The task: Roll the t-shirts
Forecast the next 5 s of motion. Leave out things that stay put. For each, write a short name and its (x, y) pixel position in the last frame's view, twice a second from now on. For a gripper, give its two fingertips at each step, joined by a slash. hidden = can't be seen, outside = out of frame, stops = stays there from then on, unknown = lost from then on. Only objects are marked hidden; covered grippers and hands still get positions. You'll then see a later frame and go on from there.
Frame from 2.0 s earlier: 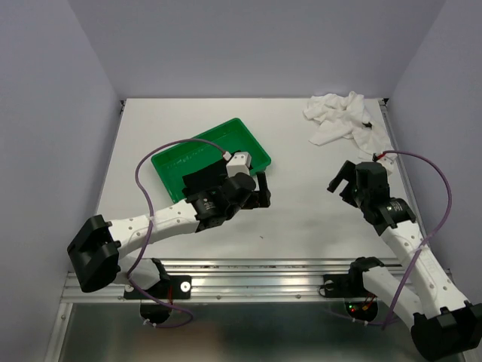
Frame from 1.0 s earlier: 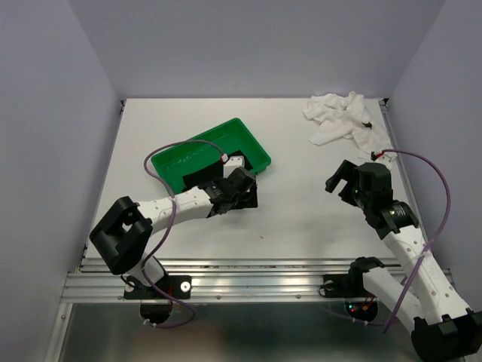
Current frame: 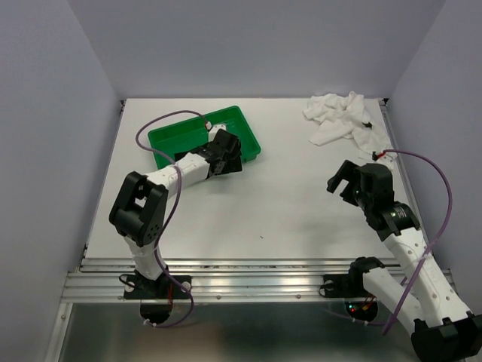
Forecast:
white printed t-shirt: (349, 124) (349, 124) (349, 124) (349, 124) (347, 133) (334, 152) (305, 185) (305, 185) (306, 183) (304, 169) (302, 150)
robot's left gripper: (213, 170)/(235, 167) (210, 154)/(232, 150) (207, 149)/(228, 146) (195, 135)/(220, 132) (197, 160)/(220, 160) (204, 163)/(226, 162) (239, 178)/(260, 181) (255, 209)/(276, 212) (266, 214)/(272, 215) (262, 187)/(262, 187) (218, 107)/(218, 107)
robot's right gripper: (331, 180)/(354, 191) (329, 175)/(352, 186) (342, 138)/(362, 152) (350, 126)/(366, 140) (356, 136)/(356, 136) (320, 170)/(321, 170) (320, 191)/(334, 200) (309, 194)/(327, 203) (308, 197)/(326, 206) (319, 174)/(319, 174) (353, 115)/(353, 115)

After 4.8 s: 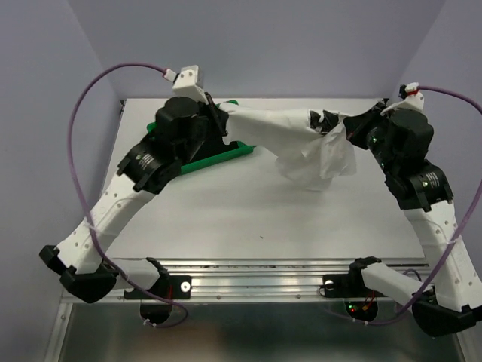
green plastic bin: (202, 138) (202, 138) (202, 138) (202, 138) (202, 138) (202, 138) (202, 138) (202, 138) (197, 139) (184, 140) (175, 142)
rolled black t-shirt: (204, 149) (204, 149) (204, 149) (204, 149) (204, 149) (204, 149) (204, 149) (204, 149) (199, 149) (186, 151) (176, 152)
white printed t-shirt: (298, 142) (307, 162) (309, 156) (289, 167) (269, 183) (260, 195) stops
robot's left gripper: (228, 114)/(228, 114) (230, 113)/(230, 113) (256, 123)/(256, 123) (242, 115)/(242, 115) (221, 120)/(222, 120) (211, 133)/(222, 131) (235, 185)/(246, 185) (272, 144)/(282, 145) (267, 142)/(276, 143) (241, 141)/(250, 141) (234, 140)/(242, 140)
robot's right gripper: (349, 117)/(349, 117) (354, 120)/(354, 120) (348, 121)/(348, 121) (339, 135)/(339, 135) (290, 201)/(303, 204) (305, 197)/(317, 200) (323, 180)/(334, 186) (323, 173)/(334, 180) (324, 177)/(335, 185) (324, 180)/(334, 187) (323, 184)/(334, 192)

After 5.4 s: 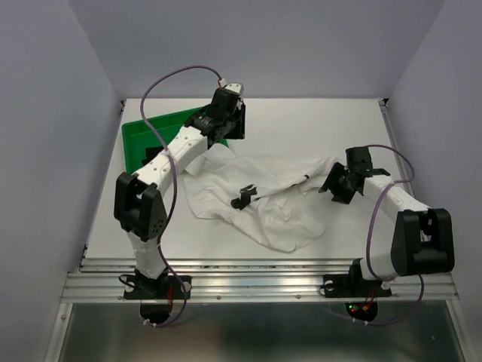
green plastic bin: (175, 142) (175, 142) (173, 134) (171, 128) stops
rolled black t-shirt: (176, 152) (176, 152) (176, 144) (176, 137) stops
white printed t-shirt: (258, 195) (258, 195) (257, 195) (257, 195) (258, 195) (267, 194) (276, 189) (274, 179) (273, 175) (273, 175) (270, 168)
robot's left gripper: (233, 132)/(243, 133) (199, 173)/(209, 172) (176, 168)/(185, 166) (178, 143)/(186, 141) (215, 189)/(224, 187) (219, 217)/(230, 214) (228, 194)/(228, 194) (213, 147)/(214, 147) (214, 189)/(230, 186) (230, 239)/(251, 236) (243, 224)/(243, 224)
robot's right gripper: (319, 191)/(330, 198) (319, 189)/(328, 195) (319, 188)/(328, 194) (320, 190)/(330, 196) (323, 190)/(333, 195) (334, 177)/(334, 177) (363, 178)/(363, 178) (362, 157)/(365, 160) (351, 161)/(367, 174) (342, 173)/(358, 186) (338, 174)/(353, 186)

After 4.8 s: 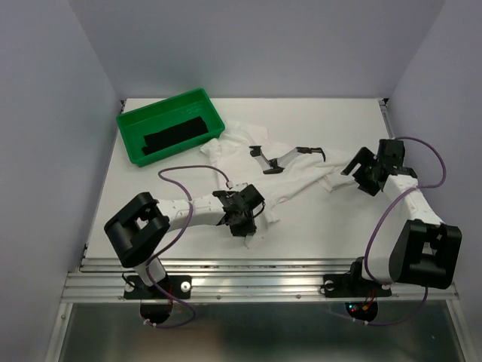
white printed t-shirt: (273, 175) (265, 158) (265, 164) (265, 153) (256, 164) (252, 173) (252, 173) (257, 168) (269, 155) (273, 167) (274, 175)
robot's left gripper: (247, 234)/(251, 233) (223, 177)/(223, 177) (220, 177)/(220, 177) (191, 127)/(191, 127) (181, 132)/(181, 132) (187, 180)/(187, 180) (187, 183)/(187, 183) (187, 184)/(187, 184) (191, 145)/(191, 145) (191, 155)/(191, 155) (197, 195)/(197, 195)
robot's right gripper: (341, 173)/(357, 186) (323, 185)/(337, 196) (326, 187)/(328, 188) (361, 148)/(361, 148) (358, 172)/(373, 184) (343, 187)/(354, 196) (316, 169)/(331, 177) (328, 173)/(328, 173) (335, 119)/(335, 119) (355, 151)/(371, 163) (341, 175)/(353, 184)

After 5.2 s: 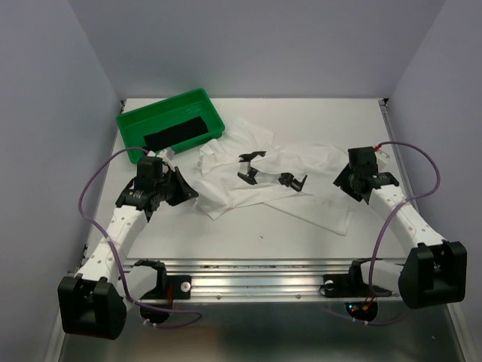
white printed t-shirt: (274, 176) (274, 176) (274, 175) (275, 175) (275, 175) (275, 175) (275, 170) (269, 161) (267, 162) (274, 173) (274, 173)
robot's left gripper: (197, 194)/(197, 194) (197, 194)/(197, 194) (196, 194)/(196, 194) (196, 194)/(196, 194) (196, 195)/(196, 195) (196, 195)/(196, 195) (199, 191)/(199, 191) (195, 119)/(195, 119) (196, 201)/(196, 201) stops
robot's right gripper: (340, 184)/(351, 192) (340, 205)/(350, 212) (346, 204)/(346, 204) (346, 195)/(347, 195) (344, 198)/(352, 203) (349, 202)/(349, 202) (350, 191)/(350, 191) (362, 105)/(362, 105) (361, 183)/(371, 193) (338, 205)/(349, 219) (333, 213)/(341, 227)

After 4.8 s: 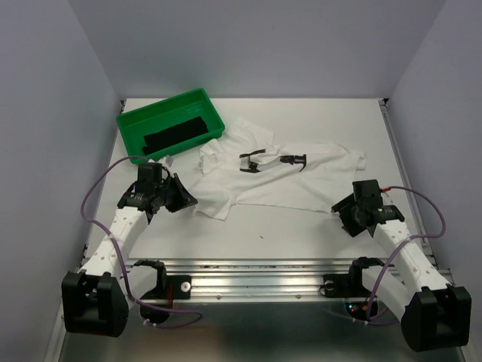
white printed t-shirt: (274, 173) (274, 172) (273, 170) (273, 166) (278, 149) (281, 148) (273, 180) (272, 202) (269, 214) (266, 209) (265, 196)
robot's left gripper: (196, 201)/(196, 201) (196, 201)/(196, 201) (197, 200)/(197, 200) (195, 177)/(195, 177) (179, 119)/(179, 119) (141, 80)/(141, 80) (96, 99)/(96, 99) (161, 110)/(161, 110) (192, 157)/(192, 157) (190, 140)/(190, 140) (190, 132)/(190, 132)
robot's right gripper: (334, 211)/(343, 225) (336, 210)/(341, 222) (340, 210)/(341, 210) (352, 173)/(352, 173) (389, 113)/(389, 113) (446, 82)/(446, 82) outside (414, 110)/(414, 110) (342, 150)/(342, 150) (334, 118)/(334, 118) (330, 116)/(330, 116)

